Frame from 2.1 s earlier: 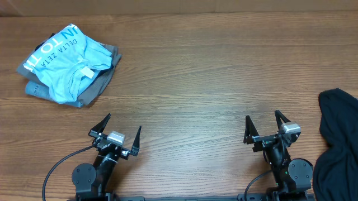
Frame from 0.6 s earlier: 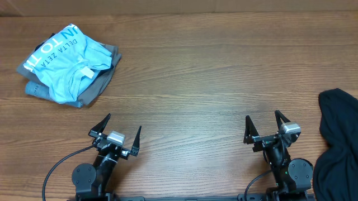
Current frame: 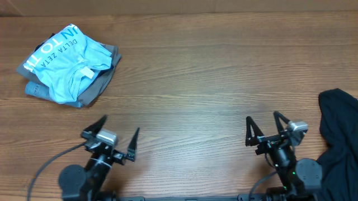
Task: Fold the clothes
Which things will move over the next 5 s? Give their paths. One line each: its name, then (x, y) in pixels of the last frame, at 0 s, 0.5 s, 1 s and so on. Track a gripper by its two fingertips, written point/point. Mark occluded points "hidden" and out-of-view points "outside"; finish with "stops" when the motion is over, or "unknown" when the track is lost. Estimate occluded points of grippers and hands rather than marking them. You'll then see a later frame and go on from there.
black shirt: (341, 148) (341, 148) (341, 148) (337, 145) (298, 125) (249, 102) (249, 102) (249, 102) (202, 98) stops
robot's left gripper: (105, 115)/(136, 126) (95, 88)/(126, 92) (105, 87)/(133, 91) (105, 88)/(133, 91) (104, 89)/(133, 92) (99, 77)/(130, 81) (170, 82)/(170, 82) (173, 88)/(173, 88) (125, 93)/(126, 93) (113, 73)/(114, 73) (113, 75)/(115, 75)
robot's right gripper: (249, 117)/(275, 112) (248, 88)/(276, 93) (319, 74)/(332, 94) (325, 102)/(328, 109) (236, 77)/(236, 78) (196, 81)/(208, 82) (260, 69)/(279, 78) (267, 77)/(289, 88) (269, 92)/(285, 101) (260, 109)/(275, 118) (268, 115)/(271, 117)

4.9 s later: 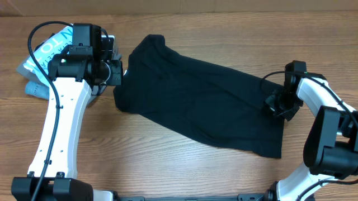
black shirt: (202, 98) (203, 98) (207, 95) (211, 93) (212, 92) (212, 92) (216, 94) (221, 97) (225, 99) stops
robot's left gripper: (113, 75)/(115, 75) (114, 75)/(116, 75) (118, 77)/(124, 77) (130, 90)/(137, 91) (134, 102)/(143, 103) (129, 102)/(135, 103) (127, 103)/(136, 104) (148, 87)/(160, 90) (175, 78)/(187, 85) (176, 80)/(187, 85) (182, 85)/(183, 85)
robot's right gripper: (267, 113)/(272, 117) (279, 83)/(279, 83) (303, 45)/(320, 65) (281, 75)/(299, 93) (275, 99)/(293, 115) (273, 130)/(276, 134) (290, 135)/(296, 143) (287, 106)/(297, 119) (283, 104)/(293, 117) stops

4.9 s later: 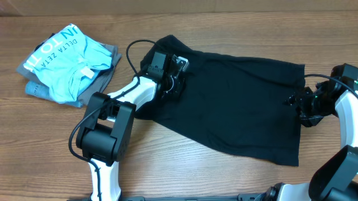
black shirt: (225, 99) (225, 99) (225, 98) (225, 97) (225, 97) (225, 97) (225, 98) (225, 98) (225, 96) (223, 93) (222, 91)
robot's left gripper: (180, 83)/(185, 86) (178, 80)/(178, 80) (161, 84)/(161, 84) (153, 84)/(153, 84) (150, 87)/(150, 87) (145, 102)/(145, 102) (136, 114)/(137, 114) (136, 114)/(136, 114) (134, 112)/(134, 112) (139, 94)/(139, 94) (141, 88)/(143, 89)
robot's right gripper: (282, 104)/(293, 117) (282, 104)/(293, 117) (297, 118)/(309, 136) (286, 135)/(297, 151) (265, 142)/(274, 154) (262, 150)/(269, 160) (267, 146)/(277, 160) (272, 151)/(275, 156) (280, 143)/(280, 143) (288, 121)/(288, 122) (288, 108)/(292, 113)

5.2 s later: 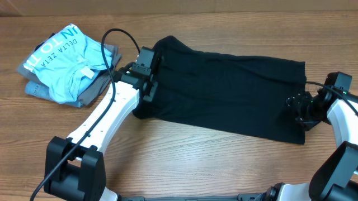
black shirt: (222, 90) (222, 90) (222, 90) (221, 90) (221, 90) (221, 90) (221, 90) (221, 90) (221, 90) (218, 89) (213, 88)
robot's left gripper: (132, 85)/(143, 89) (137, 81)/(151, 84) (152, 89)/(162, 88) (160, 83)/(160, 83) (164, 74)/(168, 75) (147, 81)/(155, 82) (151, 71)/(164, 71) (168, 73)/(170, 73) (175, 74)/(175, 74) (159, 82)/(159, 82) (141, 78)/(150, 78)
robot's right gripper: (285, 104)/(295, 120) (282, 115)/(293, 131) stops

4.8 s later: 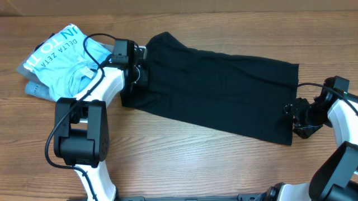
black shirt: (213, 88) (213, 88) (217, 90) (219, 90) stops
robot's left gripper: (141, 76)/(149, 76) (136, 66)/(150, 67) (141, 67)/(154, 68) (162, 73)/(174, 78) (143, 75)/(157, 77) (157, 80)/(160, 81) (158, 63)/(168, 64) (140, 91)/(149, 90) (130, 96)/(138, 96) (138, 106)/(142, 106) (133, 94)/(143, 94)
robot's right gripper: (281, 114)/(293, 130) (284, 113)/(296, 129) (286, 133)/(288, 135) (296, 133)/(300, 141) (292, 129)/(299, 141) (280, 118)/(287, 132) (264, 124)/(273, 136) (266, 125)/(275, 137) (269, 127)/(277, 138) (270, 127)/(278, 138) (277, 136)/(277, 137)

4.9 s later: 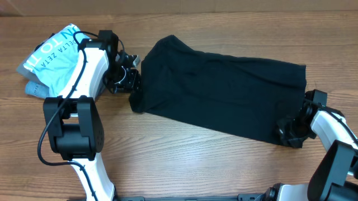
robot's left gripper: (133, 92)/(142, 92) (134, 102)/(145, 102) (140, 105)/(140, 105) (126, 88)/(135, 89) (129, 97)/(131, 97) (150, 51)/(160, 53) (192, 66)/(204, 73) (192, 66)/(203, 73) (196, 72)/(196, 72) (193, 57)/(194, 57) (191, 60)/(192, 60)
robot's right gripper: (273, 131)/(278, 137) (277, 136)/(277, 136) (278, 137)/(278, 137) (286, 139)/(287, 140) (285, 142)/(287, 145) (290, 102)/(300, 113) (289, 98)/(299, 110) (286, 100)/(297, 111) (288, 99)/(298, 110) (295, 74)/(307, 85) (298, 67)/(309, 77)

